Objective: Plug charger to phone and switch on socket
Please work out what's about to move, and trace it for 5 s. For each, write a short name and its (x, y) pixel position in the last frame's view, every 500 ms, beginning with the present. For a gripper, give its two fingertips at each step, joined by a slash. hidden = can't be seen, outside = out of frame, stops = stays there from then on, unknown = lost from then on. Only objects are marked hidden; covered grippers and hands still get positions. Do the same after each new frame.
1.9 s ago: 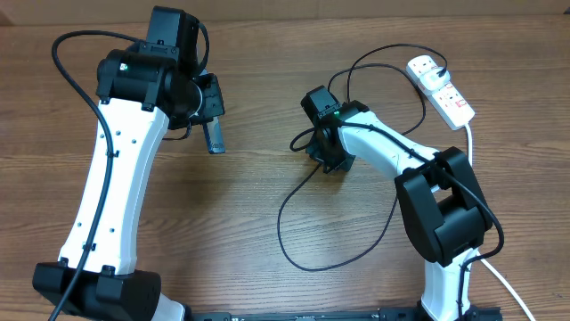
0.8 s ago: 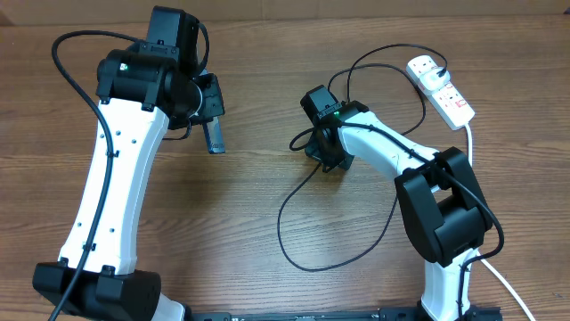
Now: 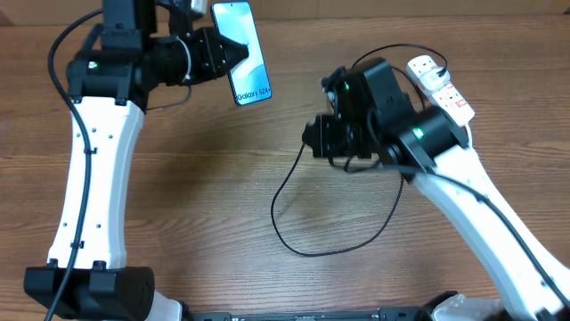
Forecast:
Galaxy smartphone: (241, 54) (259, 64) (255, 74) (232, 83) (222, 86) stops
robot's left gripper: (243, 53)/(243, 53) (259, 64)/(260, 64) (255, 73)/(255, 73) (225, 87)/(225, 87) stops
robot's right gripper: (306, 139)/(306, 139) (280, 159)/(280, 159) (288, 156)/(288, 156) (316, 169)/(316, 169) (313, 174)/(319, 175) (292, 163)/(321, 171) (286, 146)/(312, 155) (298, 167)/(323, 178) (301, 167)/(320, 176) (303, 169)/(312, 173) (305, 170)/(306, 171)

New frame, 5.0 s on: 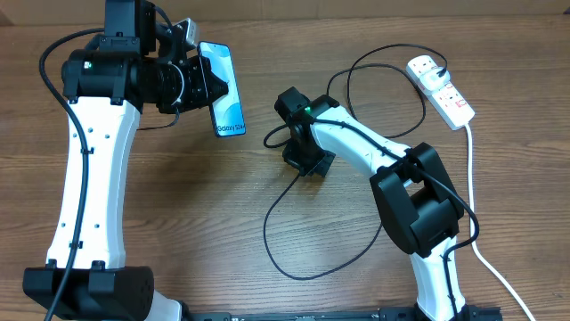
Galaxy smartphone: (222, 89) (222, 85) (224, 67) (222, 70) (198, 86) (193, 92) stops
robot's left gripper: (223, 90)/(223, 90) (223, 90)/(223, 90) (225, 62)/(226, 62) (235, 62)/(235, 62) (198, 87)/(198, 87) (192, 95)/(192, 95) stops
robot's right gripper: (305, 170)/(306, 171) (307, 168)/(307, 168) (289, 155)/(289, 155) (293, 159)/(296, 159) (291, 145)/(320, 151) (284, 137)/(303, 142) (284, 149)/(300, 154) (285, 151)/(297, 155) (287, 150)/(298, 153) (291, 149)/(298, 151) (293, 151)/(296, 151)

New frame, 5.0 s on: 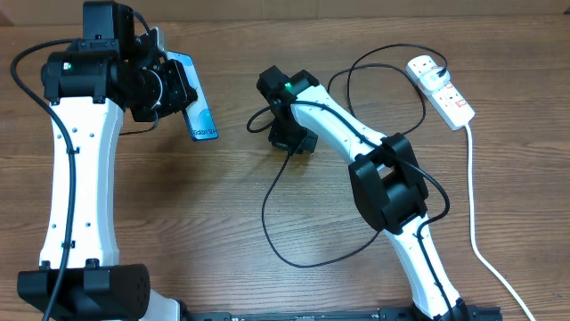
Galaxy smartphone: (191, 95) (191, 96) (220, 57) (233, 45) (214, 62) (195, 78) (193, 82) (194, 87) stops
black charger cable: (357, 145) (359, 146) (357, 136) (350, 141) (349, 139) (347, 136) (347, 136) (347, 136) (348, 138) (353, 143) (354, 144)
robot's left gripper: (192, 97)/(192, 97) (193, 98)/(193, 97) (223, 54)/(223, 54) (235, 45)/(235, 45) (208, 73)/(208, 73) (195, 79)/(196, 78) (194, 83)/(194, 83) (195, 88)/(195, 88) (195, 89)/(195, 89) stops
robot's right gripper: (293, 151)/(296, 151) (300, 155)/(300, 155) (285, 129)/(285, 129) (274, 155)/(274, 155) (281, 182)/(281, 182) (280, 168)/(309, 170) (272, 107)/(297, 116) (264, 120)/(284, 130) (275, 135)/(294, 144) (305, 166)/(320, 170) (310, 180)/(323, 182)

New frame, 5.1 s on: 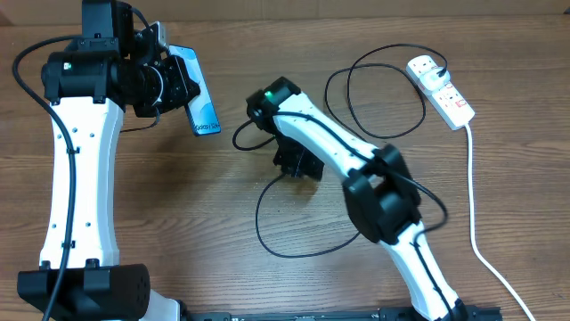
Galaxy smartphone: (194, 90) (129, 98) (124, 103) (120, 106) stops
black charger cable: (354, 144) (354, 144) (354, 144) (354, 144) (354, 144) (366, 141) (378, 137) (385, 136) (387, 136) (387, 136) (382, 139)
robot's left gripper: (195, 91)/(195, 91) (125, 99)/(125, 99) (116, 107)/(116, 107) stops
robot's right gripper: (306, 176)/(321, 179) (258, 179)/(280, 182) (263, 222)/(283, 222) (264, 219)/(284, 217) (251, 231)/(275, 227) (298, 231)/(318, 229) (345, 231)/(362, 232) (332, 187)/(366, 195) (336, 129)/(362, 141) (331, 142)/(352, 150) (310, 178)/(327, 180)

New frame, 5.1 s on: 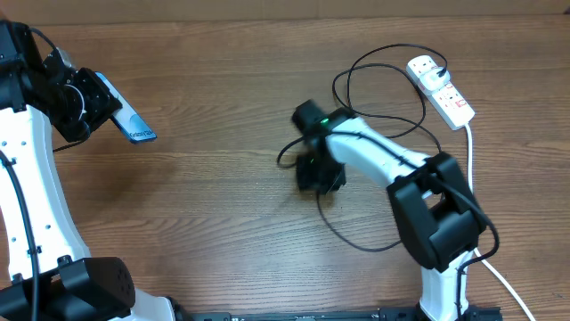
Galaxy smartphone: (121, 107) (125, 107) (135, 105) (169, 103) (199, 106) (214, 107) stops
robot's left gripper: (118, 108)/(118, 108) (119, 108)/(119, 107) (130, 105)/(130, 105) (179, 102)/(179, 102) (199, 110)/(199, 110) (216, 109)/(216, 109) stops
robot's right gripper: (304, 192)/(318, 192) (298, 218)/(311, 216) (280, 166)/(308, 161) (296, 140)/(327, 140) (296, 156)/(322, 155) (294, 172)/(323, 171) (291, 151)/(322, 147) (291, 168)/(310, 164) (296, 173)/(311, 170) (301, 169)/(308, 168) (299, 168)/(304, 167)

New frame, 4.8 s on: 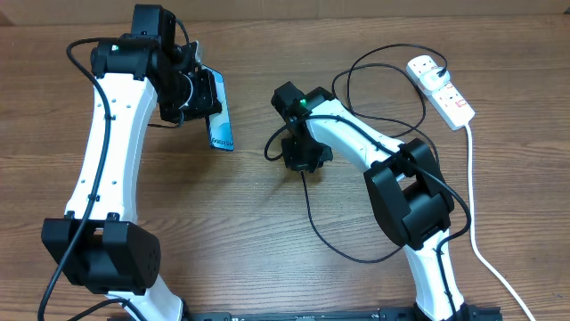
Galaxy smartphone: (216, 108) (216, 108) (216, 108) (232, 95) (259, 70) (264, 70) (263, 68) (263, 66) stops
black charger cable: (375, 142) (375, 142) (375, 142) (369, 139) (362, 139) (358, 136) stops
robot's left gripper: (216, 109)/(217, 109) (216, 109)/(217, 109) (216, 109)/(217, 109) (232, 96)/(232, 96) (260, 70)/(260, 70) (264, 69)/(264, 69) (263, 68)/(263, 68) (265, 64)/(265, 64) stops
robot's right gripper: (300, 169)/(305, 168) (299, 168)/(303, 168) (300, 168)/(300, 168) (284, 151)/(284, 151) (278, 156)/(278, 156) (271, 147)/(271, 147) (271, 142)/(271, 142) (269, 143)/(269, 143) (268, 143)/(268, 143) (267, 140)/(267, 140) (270, 137)/(270, 137)

